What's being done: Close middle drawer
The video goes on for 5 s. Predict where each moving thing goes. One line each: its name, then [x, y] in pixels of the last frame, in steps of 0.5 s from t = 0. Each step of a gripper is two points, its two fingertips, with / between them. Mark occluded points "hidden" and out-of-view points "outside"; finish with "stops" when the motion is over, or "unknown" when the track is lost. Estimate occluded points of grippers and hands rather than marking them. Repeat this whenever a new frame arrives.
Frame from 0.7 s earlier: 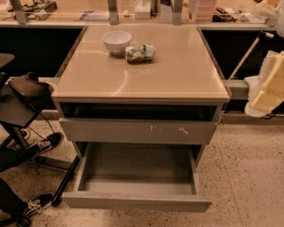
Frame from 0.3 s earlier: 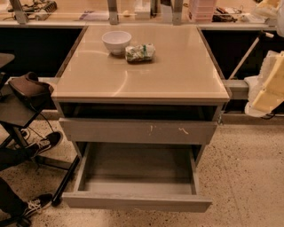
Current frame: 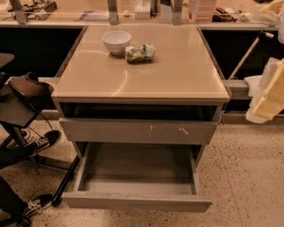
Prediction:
robot gripper: [252, 118]/[253, 18] [276, 155]/[267, 51] outside outside outside outside [262, 225]/[261, 206] outside outside outside outside

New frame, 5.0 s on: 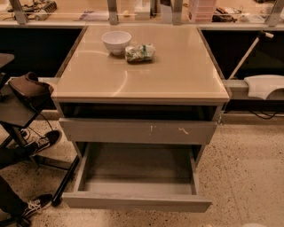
gray drawer: [138, 174] [138, 174] [138, 173] [138, 171] [138, 167] [138, 164] [138, 160] [138, 156] [138, 150] [139, 142] [139, 141]
robot gripper: outside [197, 225]/[205, 220] [187, 225]/[197, 215] [175, 225]/[188, 209] [171, 225]/[183, 204] [166, 225]/[179, 200] [163, 225]/[175, 196] [160, 225]/[172, 190] [157, 219]/[168, 182] [150, 203]/[162, 169] [152, 198]/[164, 166]

